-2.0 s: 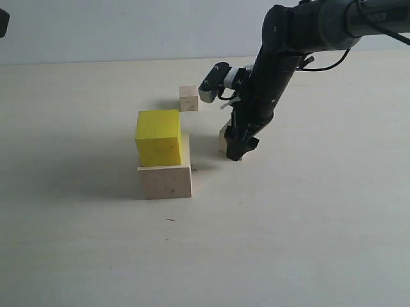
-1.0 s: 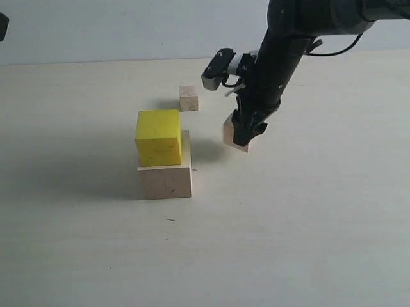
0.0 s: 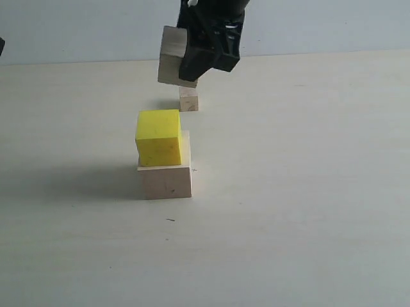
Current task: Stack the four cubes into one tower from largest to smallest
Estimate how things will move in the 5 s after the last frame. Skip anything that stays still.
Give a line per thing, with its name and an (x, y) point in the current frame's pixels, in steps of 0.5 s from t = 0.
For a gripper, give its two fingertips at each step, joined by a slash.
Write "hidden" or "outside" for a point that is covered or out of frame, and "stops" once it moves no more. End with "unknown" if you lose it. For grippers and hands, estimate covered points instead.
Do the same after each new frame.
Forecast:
medium wooden cube: (179, 57) (169, 87) (162, 97) (159, 102) (156, 106) (157, 107) (155, 106) (154, 106) (154, 107) (153, 108) (155, 112)
robot's right gripper: (184, 81)/(178, 48) (175, 115)/(167, 84) (167, 117)/(158, 85) (167, 127)/(158, 97) (161, 129)/(153, 98) (163, 128)/(155, 98) (160, 127)/(153, 96) (159, 126)/(153, 96) (162, 127)/(155, 98) (158, 128)/(153, 98) (158, 130)/(153, 96)

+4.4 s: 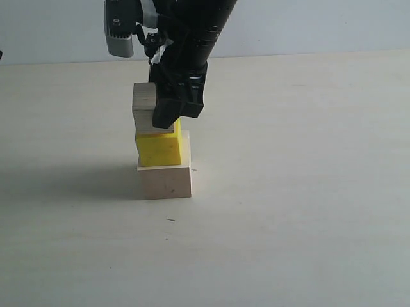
robot's left gripper: outside outside outside outside outside outside (27, 58)/(27, 58) (13, 50)/(13, 50) (10, 63)/(11, 64) (6, 73)/(7, 74) (2, 81)/(3, 81)
robot's right gripper: (158, 128)/(153, 98) (158, 128)/(153, 98) (159, 128)/(154, 93) (150, 122)/(151, 87) (147, 111)/(150, 75) (136, 44)/(143, 24) outside (251, 39)/(251, 39) (225, 70)/(225, 70) (198, 69)/(207, 57) (198, 71)/(215, 49)

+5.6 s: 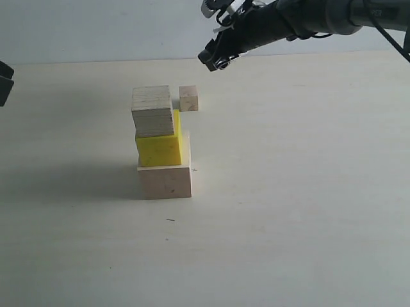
small wooden cube: (188, 98) (188, 98) (188, 98) (188, 98) (188, 98) (188, 98) (188, 98) (188, 99) (206, 91) (224, 63) (210, 31)
robot's right gripper: (201, 60)/(220, 39) (198, 80)/(210, 57) (192, 94)/(196, 70) (191, 97)/(195, 73) (189, 97)/(194, 73) (189, 109)/(194, 86) (188, 109)/(195, 87) (188, 109)/(195, 87) (192, 108)/(198, 94) (224, 39)/(231, 27) (213, 31)/(222, 23)

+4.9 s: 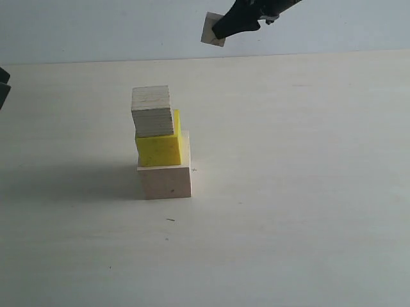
small wooden cube: (215, 29) (194, 39) (173, 49) (157, 49) (143, 67) (147, 68) (147, 68) (141, 67) (142, 81) (147, 80) (149, 81)
robot's right gripper: (214, 35)/(223, 26) (193, 33)/(203, 24) (166, 66)/(170, 49) (155, 60)/(162, 41) (143, 79)/(151, 58) (145, 79)/(155, 59) (146, 79)/(156, 59) (140, 79)/(151, 57) (141, 92)/(151, 70) (144, 93)/(153, 70) (148, 93)/(157, 70)

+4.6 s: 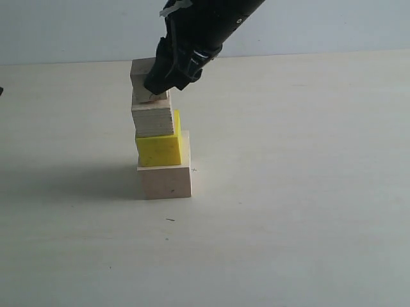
robot's right gripper: (147, 92)/(157, 69) (148, 94)/(158, 71) (148, 94)/(158, 71) (146, 99)/(159, 66) (136, 93)/(152, 62) (134, 88)/(152, 58) (132, 85)/(150, 55) (131, 83)/(150, 52) (127, 83)/(147, 53) (150, 8)/(150, 7) outside

